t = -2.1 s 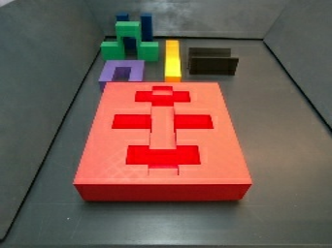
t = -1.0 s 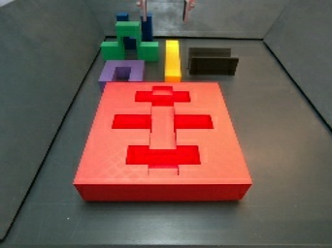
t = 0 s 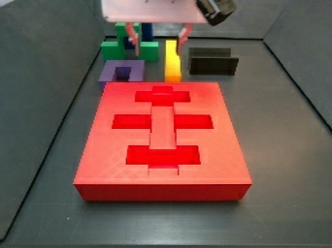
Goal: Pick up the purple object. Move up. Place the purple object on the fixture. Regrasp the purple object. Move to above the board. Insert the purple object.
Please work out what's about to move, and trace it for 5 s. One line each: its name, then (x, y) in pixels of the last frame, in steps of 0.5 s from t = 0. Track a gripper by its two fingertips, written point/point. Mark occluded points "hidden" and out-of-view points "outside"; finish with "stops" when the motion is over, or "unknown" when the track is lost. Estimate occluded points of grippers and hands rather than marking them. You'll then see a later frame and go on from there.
gripper: (177, 53)/(139, 54) (165, 61)/(129, 63) (157, 67)/(121, 68) (150, 72)/(115, 73) (148, 73)/(112, 74) (159, 74)/(124, 74) (157, 78)/(123, 77) (159, 81)/(124, 82) (157, 83)/(123, 84) (148, 84)/(132, 84) (148, 84)/(133, 84)

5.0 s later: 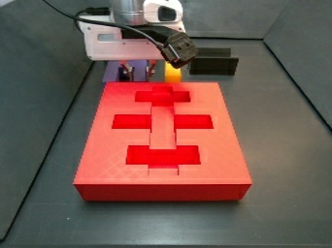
purple U-shaped block: (126, 75) (128, 76) (129, 68) (126, 57) (133, 45) (151, 22) (170, 0) (183, 4) (192, 18) (199, 29) (204, 37)
gripper: (148, 84)/(133, 84) (151, 85)/(135, 86) (152, 80)/(137, 81) (150, 63)/(133, 63) (156, 55)/(139, 55) (178, 29)/(159, 29) (201, 5)/(179, 4) (214, 3)/(192, 2) (219, 17)/(200, 17) (224, 28)/(207, 28) (228, 37)/(212, 36)

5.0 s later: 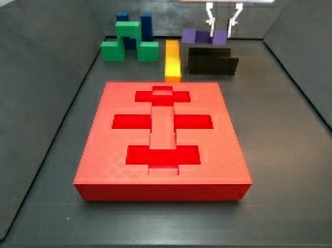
purple U-shaped block: (204, 37) (211, 43) (216, 47) (218, 48) (217, 49) stops
gripper: (228, 37)/(212, 36) (235, 42)/(219, 42) (239, 43)/(223, 44) (242, 45)/(226, 45) (239, 48)/(224, 48) (241, 46)/(226, 47) (239, 48)/(224, 48) (249, 48)/(215, 48) (254, 29)/(218, 30) (258, 22)/(221, 24) (267, 20)/(231, 23)

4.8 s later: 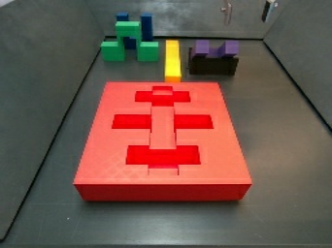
purple U-shaped block: (215, 49) (215, 49) (215, 49) (215, 49) (215, 49) (218, 49) (218, 48) (219, 44) (220, 28) (222, 19) hidden
gripper: (264, 20)/(228, 22) (266, 22)/(230, 26) (259, 30)/(224, 33) (253, 44)/(220, 46) (248, 50)/(216, 51) (239, 50)/(225, 50) (240, 49)/(225, 49) (239, 50)/(224, 50) (234, 50)/(220, 50) outside outside

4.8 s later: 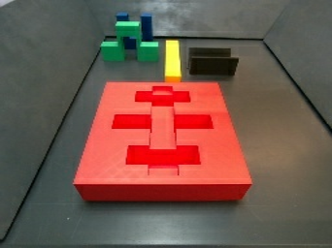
purple U-shaped block: hidden hidden hidden hidden (134, 0) (144, 28) (156, 63) (168, 97) (167, 110) (166, 122) (165, 129)
gripper: outside outside outside outside outside outside (225, 64)/(189, 64) (216, 91)/(183, 90) (209, 120)/(177, 119) (208, 123)/(177, 122) (211, 122)/(180, 121)

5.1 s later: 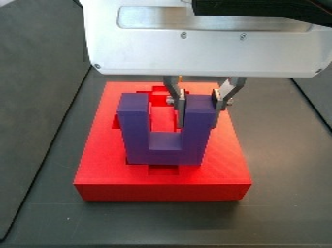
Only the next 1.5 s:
purple U-shaped block: (165, 129) (164, 128) (163, 128) (162, 139)
gripper: (211, 122)/(180, 121) (208, 118)/(178, 118) (207, 118)/(177, 117) (204, 129)/(175, 129)

